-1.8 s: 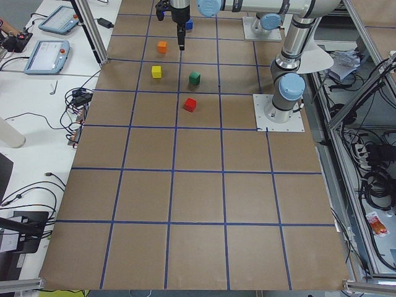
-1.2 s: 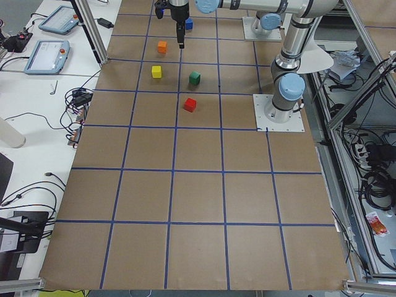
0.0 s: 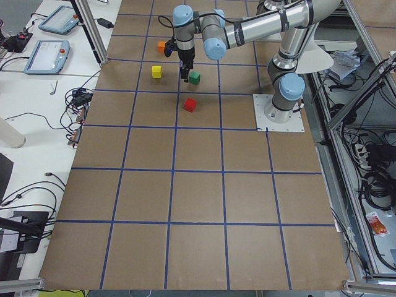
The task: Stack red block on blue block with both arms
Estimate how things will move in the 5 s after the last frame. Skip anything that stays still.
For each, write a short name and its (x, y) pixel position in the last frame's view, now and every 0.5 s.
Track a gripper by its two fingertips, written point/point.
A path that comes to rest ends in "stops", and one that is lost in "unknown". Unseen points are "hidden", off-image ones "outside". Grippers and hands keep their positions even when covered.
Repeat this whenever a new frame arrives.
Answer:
red block: (190, 105) (190, 105) (190, 105) (191, 105) (186, 98) (184, 81) (182, 63) (179, 59) stops
robot's left gripper: (187, 82)/(191, 70) (191, 100)/(197, 89) (190, 107)/(195, 96) (188, 110)/(193, 100) (184, 103)/(187, 96) (180, 78)/(181, 71) (182, 66)/(182, 60) (177, 61)/(177, 55) (178, 63)/(177, 57) (174, 63)/(175, 53) (172, 65)/(175, 53)

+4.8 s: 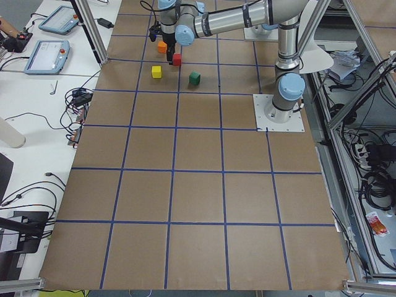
red block: (177, 59) (177, 59) (177, 59) (177, 59) (177, 59) (177, 59) (178, 51) (181, 34) (184, 17) (186, 10) (188, 15)
robot's left gripper: (172, 64)/(174, 53) (177, 63)/(179, 51) (177, 55)/(179, 43) stops
robot's right gripper: outside (187, 2)/outside (180, 23)/(180, 15) (177, 45)/(177, 36) (176, 58)/(176, 49) (177, 62)/(176, 53) (177, 60)/(176, 55) (178, 42)/(178, 37) (185, 15)/(185, 10) (187, 8)/(186, 4) (187, 13)/(186, 8)

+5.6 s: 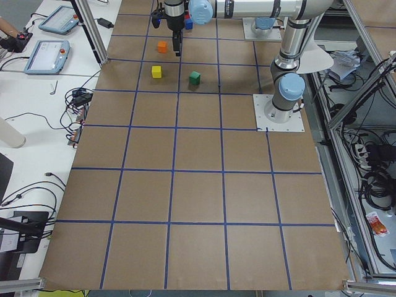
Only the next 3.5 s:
robot's right gripper: (187, 15)/(185, 11) (189, 16)/(187, 12) (189, 17)/(188, 13) (190, 16)/(187, 11) (191, 5)/outside outside outside outside

